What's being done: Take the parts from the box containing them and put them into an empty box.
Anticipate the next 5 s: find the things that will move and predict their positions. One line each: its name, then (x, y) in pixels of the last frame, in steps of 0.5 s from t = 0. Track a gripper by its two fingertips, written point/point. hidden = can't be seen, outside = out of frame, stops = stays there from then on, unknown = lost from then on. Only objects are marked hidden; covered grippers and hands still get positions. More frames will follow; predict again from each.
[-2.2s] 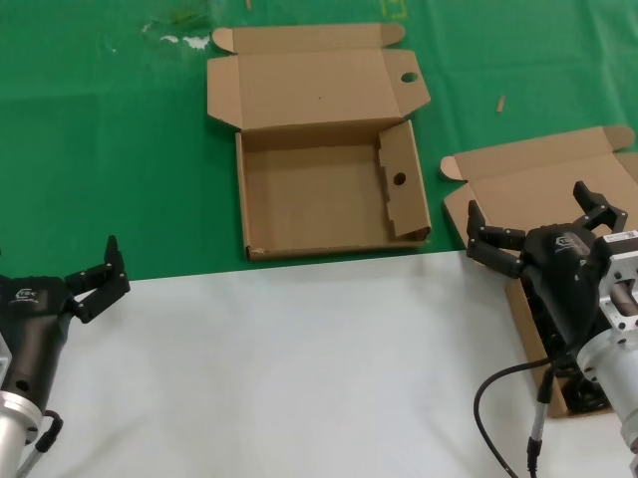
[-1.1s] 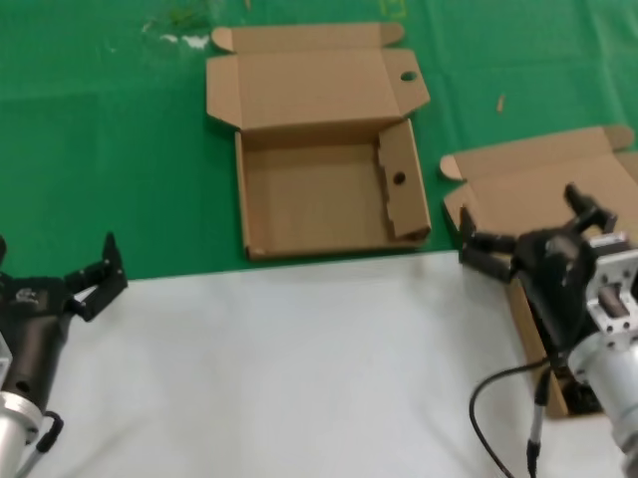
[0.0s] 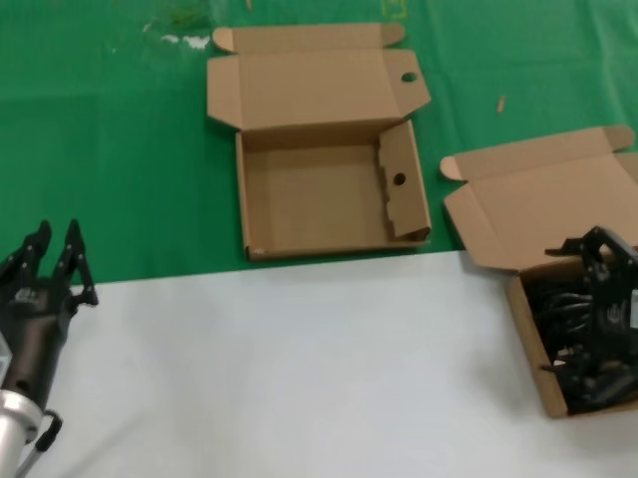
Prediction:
bundled black power cord: (592, 305) (592, 305) (592, 305) (592, 303) (592, 294) (523, 236) (407, 144) (345, 160) (313, 179) (318, 185) (318, 185)
robot's right gripper: (543, 370)/(549, 260) (608, 388)/(567, 288) (605, 367)/(568, 284) (581, 339)/(562, 293) (566, 318)/(559, 301) (517, 226)/(513, 214) (363, 148)/(361, 136) (287, 170)/(284, 158) (280, 176)/(275, 155) (312, 185)/(305, 130) (297, 202)/(301, 109)

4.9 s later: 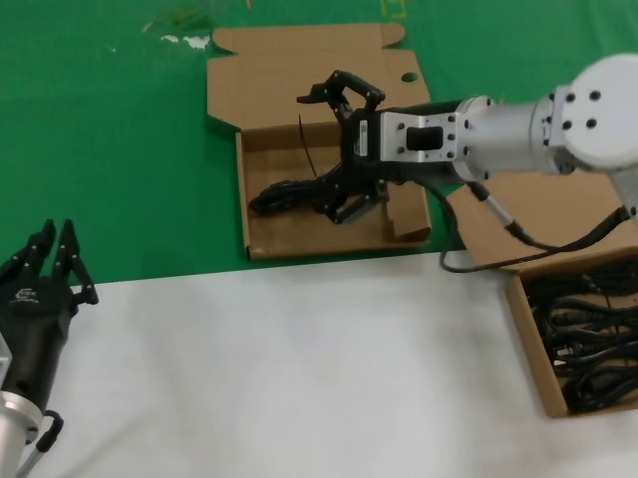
robot's left gripper: (52, 222)/(62, 222) (37, 224)/(75, 224) (14, 230)/(94, 229) outside/(104, 234) outside/(108, 237) stops
robot's right gripper: (302, 199)/(301, 113) (284, 200)/(313, 100) (298, 190)/(358, 101) (348, 184)/(431, 120) (425, 195)/(522, 161) (467, 207)/(568, 188) stops

